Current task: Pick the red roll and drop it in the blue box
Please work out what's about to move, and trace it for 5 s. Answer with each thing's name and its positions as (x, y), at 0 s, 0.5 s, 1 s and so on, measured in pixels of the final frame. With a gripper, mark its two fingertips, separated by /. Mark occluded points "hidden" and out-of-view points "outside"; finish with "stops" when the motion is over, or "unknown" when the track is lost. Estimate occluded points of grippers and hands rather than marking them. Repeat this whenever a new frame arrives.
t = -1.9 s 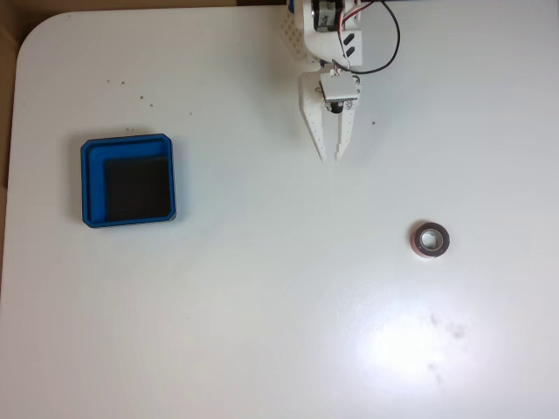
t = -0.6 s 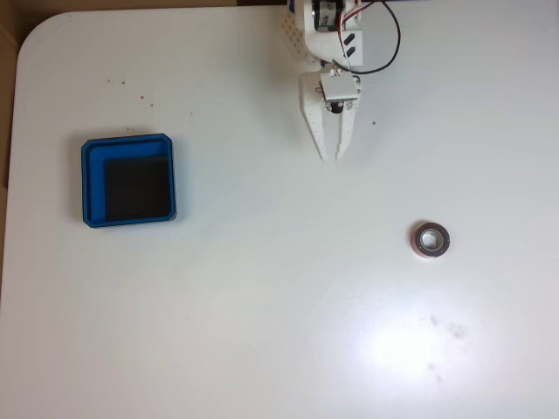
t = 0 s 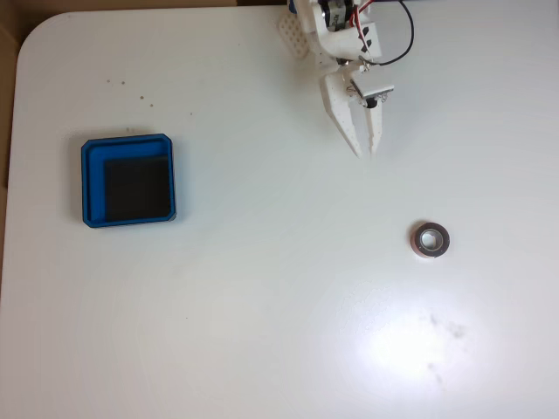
gripper: (368, 156)/(369, 155) (381, 166)/(382, 165) (403, 218)/(404, 218) (405, 253)/(407, 253) (414, 260)/(422, 260) (416, 264)/(437, 266) (407, 251)/(427, 253) (409, 255)/(429, 257) (416, 251)/(437, 253) (413, 254)/(432, 256) (415, 255)/(416, 255)

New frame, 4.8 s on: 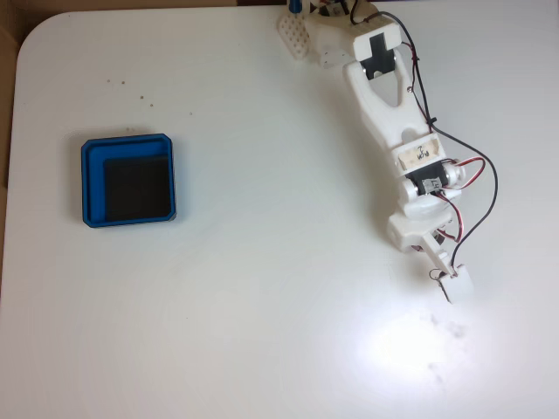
red and black tape roll: (426, 236) (427, 245) (383, 215) (213, 164) (117, 172) (116, 175) (124, 179) (129, 180) stops
gripper: (412, 253)/(428, 255) (418, 257)/(419, 257) (379, 233)/(380, 233) (193, 163)/(194, 164) (87, 162)/(87, 163) (96, 165)/(96, 166) (95, 166)/(95, 177) (100, 143)/(99, 158) (134, 111)/(135, 123) (189, 113)/(196, 123) (261, 155)/(276, 161)

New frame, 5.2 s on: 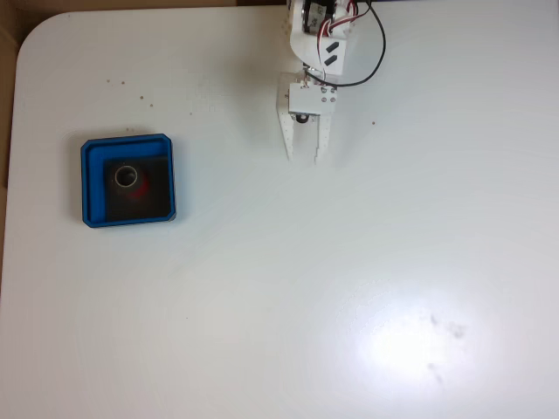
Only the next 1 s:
gripper: (294, 164)/(311, 166) (324, 166)/(342, 166) (324, 164)/(343, 162)

